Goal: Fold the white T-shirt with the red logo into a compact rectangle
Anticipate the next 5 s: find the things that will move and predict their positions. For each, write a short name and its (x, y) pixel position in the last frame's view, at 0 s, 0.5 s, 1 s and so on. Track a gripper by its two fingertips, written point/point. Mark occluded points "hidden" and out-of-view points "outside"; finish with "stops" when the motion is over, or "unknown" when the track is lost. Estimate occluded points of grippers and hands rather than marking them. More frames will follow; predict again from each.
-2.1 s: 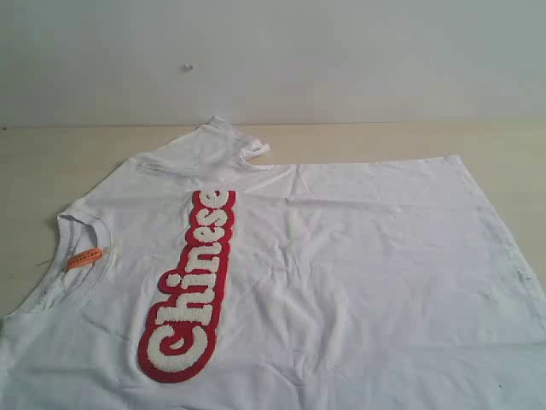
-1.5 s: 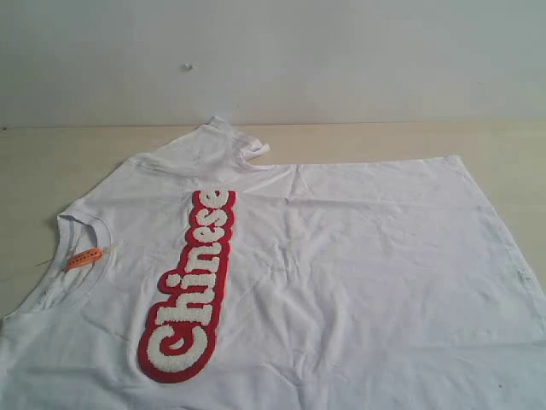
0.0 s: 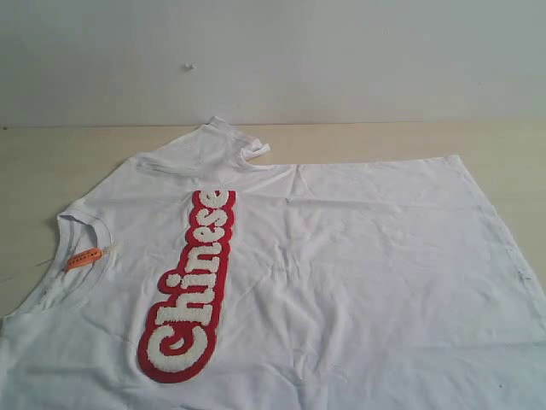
robot's left gripper: outside outside (35, 167)/(35, 167) (64, 197)/(49, 264) (79, 206)/(50, 272) (69, 233)/(42, 295) (68, 251)/(40, 307) (76, 237)/(52, 294) (75, 247)/(49, 302) stops
robot's right gripper: outside outside (518, 84)/(520, 83) outside (536, 245)/(537, 188) (518, 258)/(517, 209) (515, 270)/(509, 222) (511, 261)/(503, 213) (510, 264)/(501, 216) (505, 230)/(501, 181) (518, 230)/(515, 180)

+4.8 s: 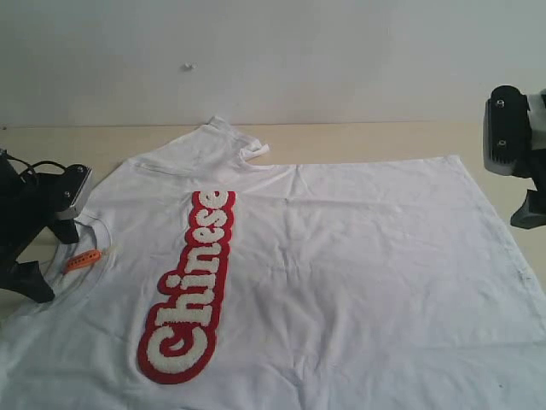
robot's right gripper: (515, 226)/(516, 176) (517, 258)/(504, 215) (517, 270)/(504, 232) (508, 256)/(498, 217) (497, 255)/(490, 218) (499, 251)/(492, 213) (501, 253)/(493, 215) (500, 265)/(489, 228) (502, 267)/(490, 226) (502, 271)/(488, 223) (504, 275)/(487, 216)

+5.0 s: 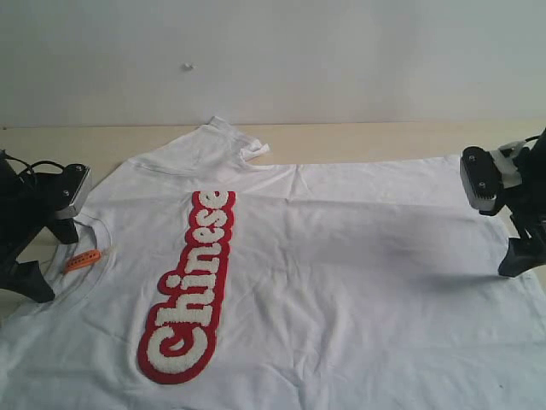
robot's right gripper: (504, 275)/(487, 216) (525, 275)/(502, 216) (514, 262)/(487, 204) (517, 276)/(489, 220) (517, 276)/(490, 220) (517, 276)/(490, 221) (517, 276)/(490, 221) (513, 269)/(495, 232) (513, 269)/(495, 232) (512, 269)/(494, 232) (505, 268)/(490, 231)

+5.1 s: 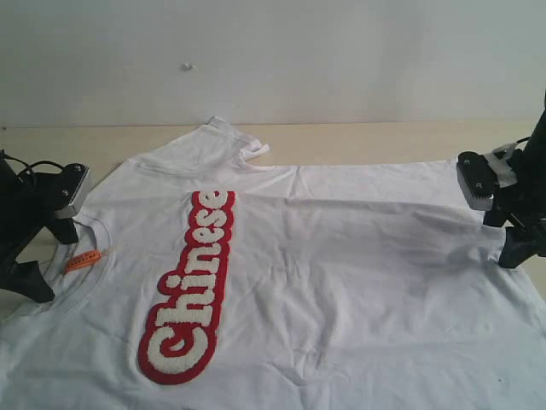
white T-shirt with red logo: (279, 289) (278, 289) (278, 289) (279, 289) (279, 288) (280, 287) (281, 286) (280, 281) (264, 257) (233, 208) (218, 161)
robot's left gripper: (76, 247)/(52, 302) (76, 247)/(52, 302) (76, 247)/(52, 302) (81, 245)/(59, 300) (83, 245)/(63, 300) (80, 251)/(69, 286) (80, 248)/(68, 284) (72, 266)/(71, 269) (62, 204)/(61, 207) (7, 111)/(8, 115) outside
robot's right gripper: (504, 267)/(490, 231) (499, 263)/(490, 227) (499, 263)/(491, 227) (499, 263)/(491, 227) (498, 261)/(490, 225) (498, 260)/(490, 226) (498, 260)/(490, 226) (495, 247)/(493, 240) (496, 205)/(496, 202) (504, 137)/(504, 134) (525, 69)/(525, 65)

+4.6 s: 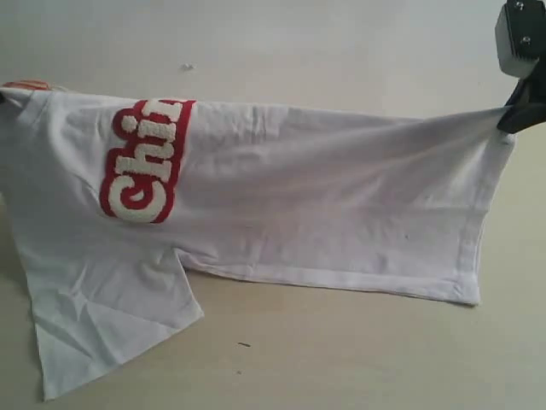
white T-shirt with red logo: (226, 196) (215, 152) (205, 108) (216, 136) (225, 189) (226, 200) (231, 193) (233, 192) (232, 191) (222, 184) (215, 178)
robot's left gripper: outside outside outside outside (5, 113)/(8, 115) (47, 126)/(49, 130) (64, 129)/(83, 157) (63, 116)/(102, 158) (68, 125)/(107, 141) (49, 112)/(86, 105) (58, 105)/(86, 84)
robot's right gripper: (505, 125)/(505, 122) (528, 52)/(529, 49) outside outside (468, 135)/(470, 134) (450, 131)/(452, 130) (450, 124)/(455, 122) (448, 135)/(453, 132) (440, 140)/(463, 128) stops

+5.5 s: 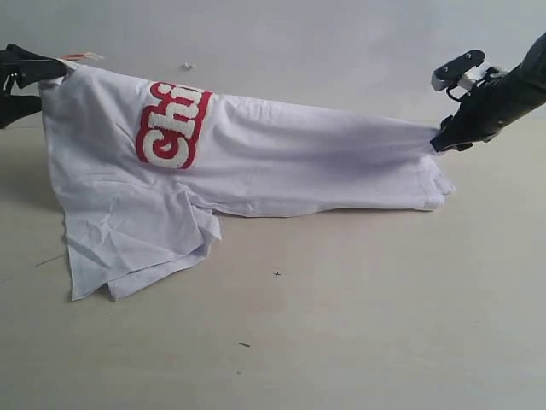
white T-shirt with red logo: (205, 169) (201, 175) (201, 177) (205, 179) (197, 180) (188, 181) (171, 185) (165, 186) (169, 187) (181, 187) (196, 196)
robot's left gripper: (46, 103)/(66, 69) (44, 116)/(69, 86) (46, 118)/(69, 87) (49, 120)/(71, 89) (50, 122)/(72, 92) (61, 105)/(69, 63) (43, 112)/(50, 68) (44, 117)/(53, 74) (44, 117)/(54, 77) (43, 117)/(51, 71) (39, 107)/(46, 57)
robot's right gripper: (439, 146)/(461, 134) (430, 109)/(454, 100) (418, 116)/(425, 117) (417, 176)/(418, 175) (423, 188)/(423, 188) (435, 189)/(435, 189) (439, 178)/(440, 178) (336, 178)/(336, 178) (338, 199)/(338, 198) (353, 196)/(353, 196) (366, 194)/(367, 194)

